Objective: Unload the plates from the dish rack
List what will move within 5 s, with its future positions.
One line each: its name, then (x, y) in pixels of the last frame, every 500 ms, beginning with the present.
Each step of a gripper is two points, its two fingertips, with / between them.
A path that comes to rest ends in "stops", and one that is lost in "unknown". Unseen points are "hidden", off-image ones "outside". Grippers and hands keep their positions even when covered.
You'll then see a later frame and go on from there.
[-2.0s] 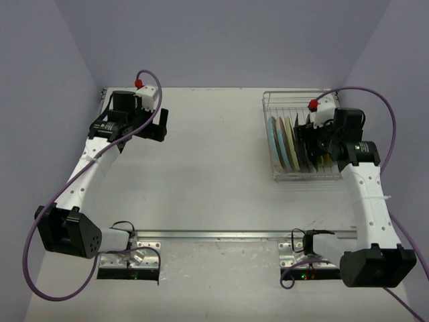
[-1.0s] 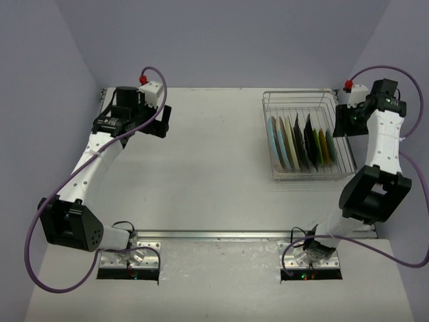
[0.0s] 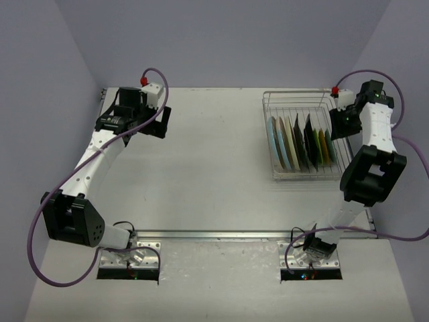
blue patterned round plate: (331, 146) (331, 146) (331, 146) (332, 127) (312, 111) (232, 118) (212, 123) (212, 130) (170, 111) (143, 109) (140, 118)
robot's left gripper: (145, 122)/(168, 130) (146, 123)/(168, 131) (146, 125)/(168, 132) (147, 125)/(169, 133) (159, 109)/(180, 115) (184, 103)/(195, 106) (192, 128)/(196, 129) (196, 137)/(196, 137) (171, 119)/(171, 119) (129, 117)/(129, 117) (129, 126)/(129, 126)
robot's right gripper: (331, 138)/(338, 137) (329, 134)/(336, 132) (327, 145)/(331, 144) (328, 130)/(328, 130) (297, 115)/(297, 115) (238, 131)/(238, 131) (220, 135)/(220, 135) (219, 144)/(219, 144) (220, 142)/(219, 121) (253, 125)/(271, 105) (269, 133)/(291, 119)

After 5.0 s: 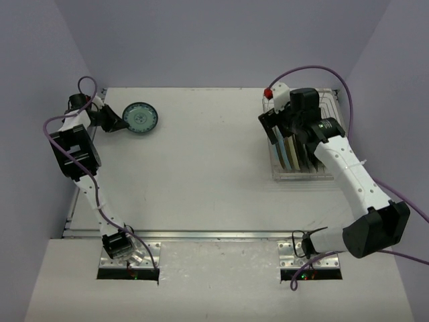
yellow patterned round plate: hidden (324, 146) (324, 146) (324, 146) (324, 146) (326, 139) (317, 111) (252, 114) (219, 127) (214, 133) (162, 113)
robot's left gripper: (130, 125)/(130, 125) (127, 132)/(128, 132) (120, 131)/(124, 127) (146, 94)/(158, 98) (152, 105)/(163, 110) (154, 109)/(167, 115) (168, 93)/(183, 102) (188, 97)/(196, 101) (197, 118)/(202, 120) (198, 133)/(200, 133) (175, 120)/(175, 120)
robot's right gripper: (268, 132)/(289, 118) (280, 128)/(303, 116) (293, 123)/(316, 115) (322, 133)/(334, 133) (322, 145)/(327, 144) (322, 145)/(322, 145) (323, 115)/(323, 115) (260, 130)/(260, 130) (229, 143)/(229, 143) (225, 146)/(225, 146) (230, 148)/(225, 127)

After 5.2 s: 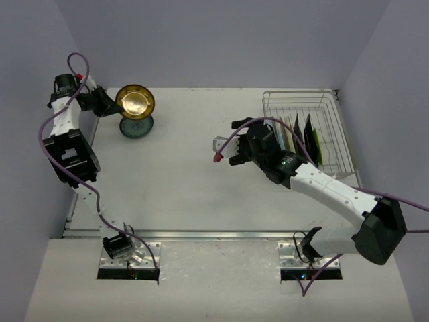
yellow patterned round plate: (135, 102) (134, 115) (135, 123) stops
lime green round plate: (318, 147) hidden hidden (318, 147) (318, 147) (318, 147) (318, 141) (305, 109) (241, 119) (212, 119) (189, 112)
robot's left gripper: (126, 109)/(126, 109) (125, 123)/(125, 123) (119, 126)/(126, 120) (144, 90)/(158, 96) (142, 100)/(156, 107) (141, 103)/(155, 110) (142, 104)/(156, 111) (151, 95)/(171, 104) (177, 97)/(190, 103) (188, 121)/(194, 122) (192, 130)/(192, 130)
robot's right gripper: (244, 143)/(247, 119) (261, 135)/(274, 112) (282, 122)/(303, 106) (316, 131)/(334, 130) (316, 139)/(324, 139) (314, 138)/(320, 138) (314, 143)/(314, 143) (316, 107)/(316, 107) (237, 134)/(237, 134) (215, 131)/(215, 131) (213, 140)/(213, 140)

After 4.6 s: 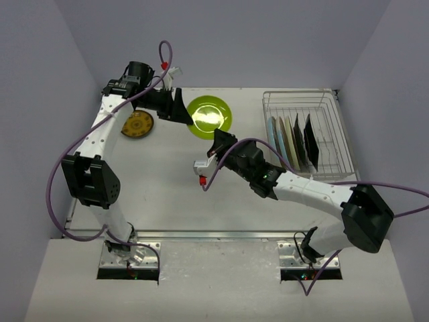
lime green round plate: (208, 117) (185, 111) (147, 110) (135, 113) (135, 119) (135, 123) stops
dark teal square plate: (311, 142) (311, 142) (311, 142) (311, 142) (311, 142) (311, 142) (311, 142) (311, 142) (315, 136) (315, 111) (247, 137)
robot's left gripper: (188, 122)/(194, 123) (191, 131)/(191, 131) (127, 113)/(127, 113) (127, 121)/(127, 121) (123, 129)/(130, 123) (124, 99)/(142, 104) (145, 100)/(162, 109) (143, 101)/(160, 110) (141, 101)/(163, 112) (151, 95)/(173, 104) (153, 89)/(161, 85)
robot's right gripper: (215, 131)/(215, 131) (214, 141)/(213, 138) (231, 138)/(235, 115) (247, 130)/(259, 106) (263, 109)/(286, 91) (307, 116)/(326, 114) (306, 132)/(318, 131) (304, 138)/(312, 137) (311, 135)/(312, 135) (320, 105)/(321, 104) (235, 138)/(235, 136)

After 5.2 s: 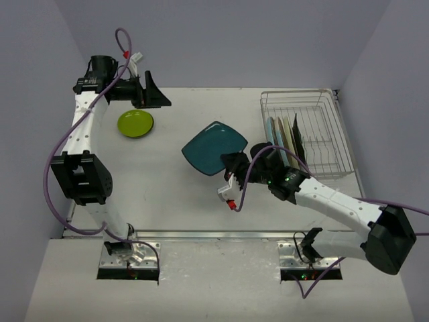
dark teal square plate: (214, 148) (199, 151) (191, 142) (190, 125) stops
dark teal square plate: (299, 141) (299, 141) (299, 141) (299, 141) (299, 141) (299, 141) hidden (299, 141) (300, 141) (304, 140) (308, 125)
robot's left gripper: (164, 106)/(172, 104) (186, 139)/(189, 139) (184, 140)/(184, 139) (180, 118)/(181, 118) (182, 119)/(183, 119) (173, 118)/(178, 116) (173, 118)/(180, 117) (171, 81)/(183, 86) (165, 107)/(177, 110) (161, 104)/(176, 108) (163, 102)/(179, 105)
robot's right gripper: (221, 158)/(221, 157) (203, 159)/(203, 158) (208, 156)/(202, 147) (246, 145)/(245, 127) (265, 149)/(269, 126) (265, 150)/(268, 126) (287, 120)/(309, 101) (301, 141)/(317, 137) (294, 133)/(306, 131) (299, 136)/(300, 136) (303, 118)/(305, 118)

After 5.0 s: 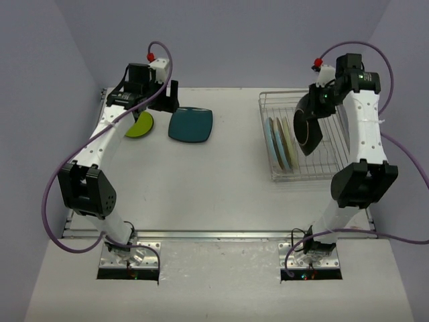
dark teal square plate: (308, 125) (269, 111) (212, 147) (197, 148) (192, 145) (179, 120) (182, 115) (192, 119) (191, 120) (186, 120) (190, 123)
robot's left gripper: (163, 102)/(179, 105) (174, 93)/(188, 96) (168, 107)/(174, 107) (187, 147)/(190, 147) (182, 139)/(182, 139) (165, 110)/(166, 110) (180, 115)/(180, 114) (187, 119)/(187, 118) (184, 120)/(185, 119) (174, 118)/(182, 114) (173, 121)/(184, 119)
robot's right gripper: (303, 118)/(305, 118) (266, 118)/(266, 117) (218, 159)/(217, 158) (206, 161)/(206, 160) (215, 155)/(207, 145) (241, 143)/(236, 127) (258, 148)/(254, 129) (263, 148)/(260, 128) stops

